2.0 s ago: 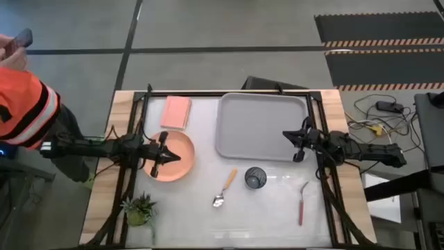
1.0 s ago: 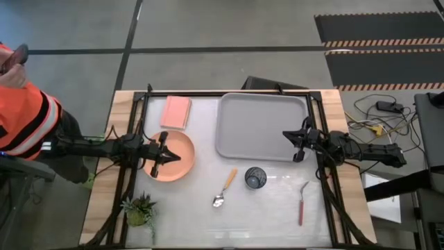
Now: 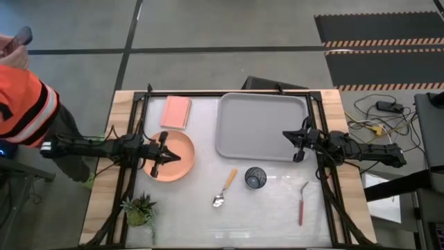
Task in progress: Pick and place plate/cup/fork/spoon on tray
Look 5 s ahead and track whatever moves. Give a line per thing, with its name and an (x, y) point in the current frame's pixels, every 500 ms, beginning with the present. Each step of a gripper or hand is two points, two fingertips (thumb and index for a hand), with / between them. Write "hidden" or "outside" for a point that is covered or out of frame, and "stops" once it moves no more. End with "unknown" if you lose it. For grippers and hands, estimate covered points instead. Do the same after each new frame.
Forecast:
hand on the left: (12, 38)/(15, 44) (22, 21)/(23, 25) outside outside outside outside outside outside outside outside outside
hand on the right: (2, 53)/(24, 47) (14, 32)/(35, 25) outside outside outside outside outside outside outside outside outside
robot's left gripper: (181, 160)/(181, 160) (181, 160)/(181, 160) (181, 160)/(181, 160) (173, 149)/(173, 149) (157, 137)/(157, 137) (187, 132)/(187, 132) (231, 145)/(231, 145) (235, 157)/(235, 157) (242, 165)/(242, 165) (248, 166)/(249, 171) (250, 161)/(252, 172)
robot's right gripper: (283, 134)/(283, 134) (283, 134)/(283, 134) (283, 134)/(283, 134) (284, 133)/(284, 133) (293, 129)/(293, 129) (300, 130)/(300, 130) stops

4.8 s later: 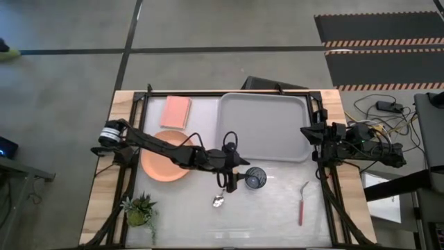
dark glass cup: (255, 178) (255, 178) (255, 178) (255, 178) (254, 178) (253, 178) (250, 166) (246, 136) (239, 108) (232, 100) (231, 102)
robot's left gripper: (250, 165)/(251, 176) (253, 161)/(254, 171) (253, 156)/(256, 166) (251, 159)/(253, 169) (251, 161)/(253, 171) (250, 165)/(251, 170) (252, 169)/(252, 169) (255, 152)/(255, 152) (231, 96)/(231, 96) (225, 91)/(225, 91) (223, 93)/(225, 94)

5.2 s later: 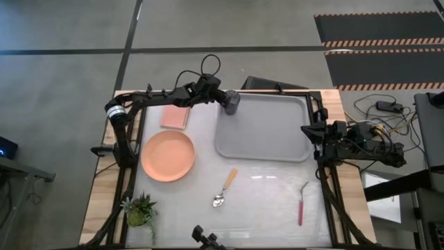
orange plate: (168, 156) (168, 156) (168, 156) (168, 156) (168, 156) (168, 156) (168, 156) (175, 158) (207, 161) (223, 152) (239, 143)
robot's left gripper: (223, 92)/(225, 93) (223, 90)/(225, 92) (215, 134)/(216, 136) (209, 178)/(211, 179) (185, 177)/(188, 179) (183, 174)/(186, 177) (178, 174)/(183, 178) (185, 177)/(185, 178) (210, 187)/(210, 187) (230, 190)/(230, 190) (244, 171)/(244, 171)
robot's right gripper: (300, 128)/(300, 128) (300, 128)/(300, 128) (298, 129)/(298, 129) (298, 129)/(298, 129) (300, 128)/(300, 128) (300, 128)/(300, 128) (299, 129)/(299, 129) (298, 130)/(298, 130) (297, 132)/(297, 132) (297, 137)/(297, 137) (297, 137)/(297, 137)

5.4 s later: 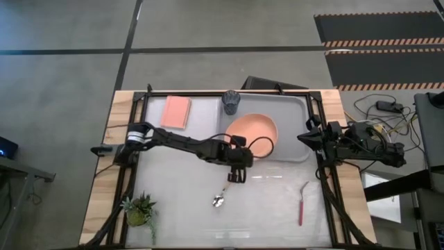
robot's left gripper: (246, 161)/(246, 161) (248, 158)/(248, 158) (248, 153)/(248, 156) (249, 153)/(249, 157) (236, 158)/(236, 162) (219, 148)/(219, 152) (210, 138)/(211, 142) (208, 131)/(209, 135) stops
robot's right gripper: (297, 137)/(297, 137) (298, 137)/(298, 137) (298, 137)/(298, 137) (298, 137)/(298, 137) (295, 138)/(295, 138) (281, 137)/(281, 137) (273, 142)/(273, 142) (267, 139)/(267, 139) (267, 156)/(267, 156) (281, 182)/(281, 182) (302, 203)/(302, 203)

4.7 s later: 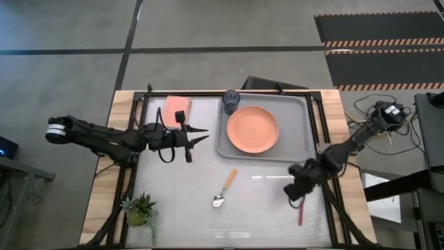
red-handled fork: (302, 203) (302, 203) (302, 203) (302, 203) (303, 204) (303, 205) hidden (296, 138) (293, 129) stops
robot's right gripper: (295, 198)/(295, 198) (301, 203)/(302, 203) (301, 209)/(307, 205) (301, 211)/(307, 207) (303, 209)/(306, 207) (298, 210)/(298, 210) (291, 174)/(292, 174) (294, 142)/(295, 142) (291, 133)/(291, 133) (288, 132)/(289, 131) (286, 132)/(290, 131)

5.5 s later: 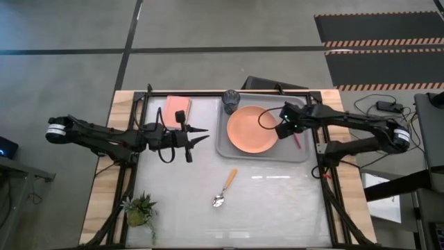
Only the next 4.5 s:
red-handled fork: (293, 128) (293, 128) (293, 128) (293, 128) (293, 128) (292, 127) (288, 123) (280, 121) (274, 121) (274, 126)
robot's left gripper: (208, 131)/(209, 135) (208, 131)/(209, 135) (208, 131)/(209, 135) (208, 131)/(209, 135) (208, 131)/(209, 135) (208, 131)/(209, 135) (208, 131)/(209, 135) (209, 132)/(209, 135) (211, 140)/(211, 143) (211, 139)/(212, 143)
robot's right gripper: (286, 129)/(290, 128) (292, 130)/(292, 130) (294, 135)/(294, 135) (290, 138)/(296, 137) (289, 141)/(295, 139) (291, 140)/(291, 140) (289, 130)/(290, 130) (279, 127)/(279, 127) (274, 133)/(275, 132) (274, 136)/(274, 135)

